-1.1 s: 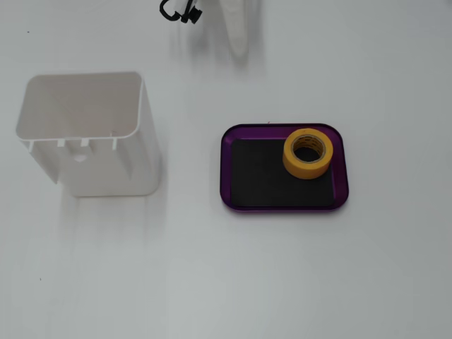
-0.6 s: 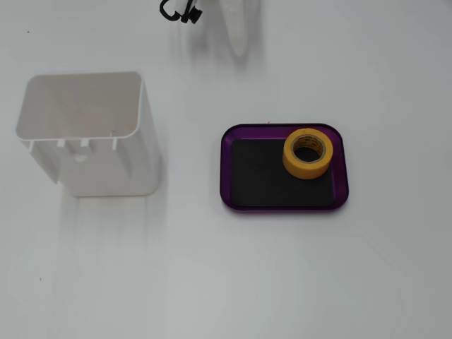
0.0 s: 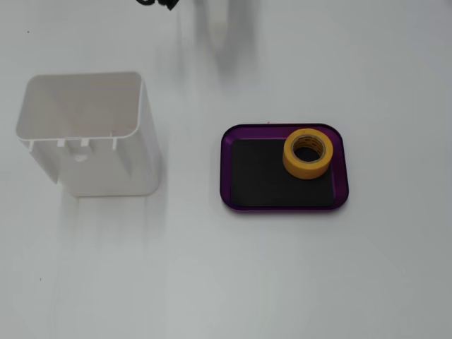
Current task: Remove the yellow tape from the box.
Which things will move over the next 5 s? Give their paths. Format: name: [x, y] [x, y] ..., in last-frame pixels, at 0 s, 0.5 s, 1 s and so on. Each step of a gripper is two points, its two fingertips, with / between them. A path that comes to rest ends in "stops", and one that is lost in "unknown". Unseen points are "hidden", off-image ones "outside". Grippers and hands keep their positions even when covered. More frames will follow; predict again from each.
yellow tape roll: [308, 153] [308, 153] [308, 153] [308, 153] [311, 153] [316, 155] [316, 142] [303, 102] [276, 76] [256, 89] [255, 87]
white robot gripper: [215, 47]/[220, 48] [278, 30]/[297, 42] [297, 94]/[314, 115] [301, 115]/[317, 136] [303, 128]/[316, 146] [305, 133]/[311, 143] [302, 121]/[309, 130] [289, 80]/[296, 88] [264, 57]/[270, 64] [248, 70]/[253, 76] [247, 66]/[254, 71]

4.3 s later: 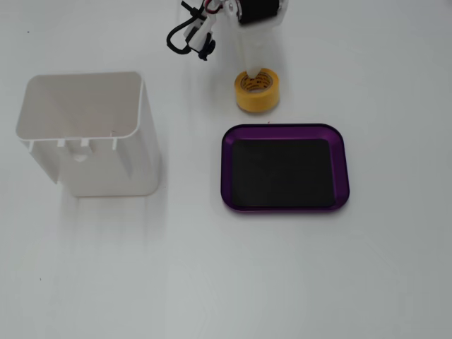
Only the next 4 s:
white robot gripper: [248, 71]/[252, 78] [247, 68]/[253, 73] [247, 64]/[255, 68] [244, 60]/[252, 63] [238, 56]/[243, 58] [233, 57]/[236, 59] [231, 60]/[234, 62] [231, 58]/[234, 60] [231, 53]/[234, 54]

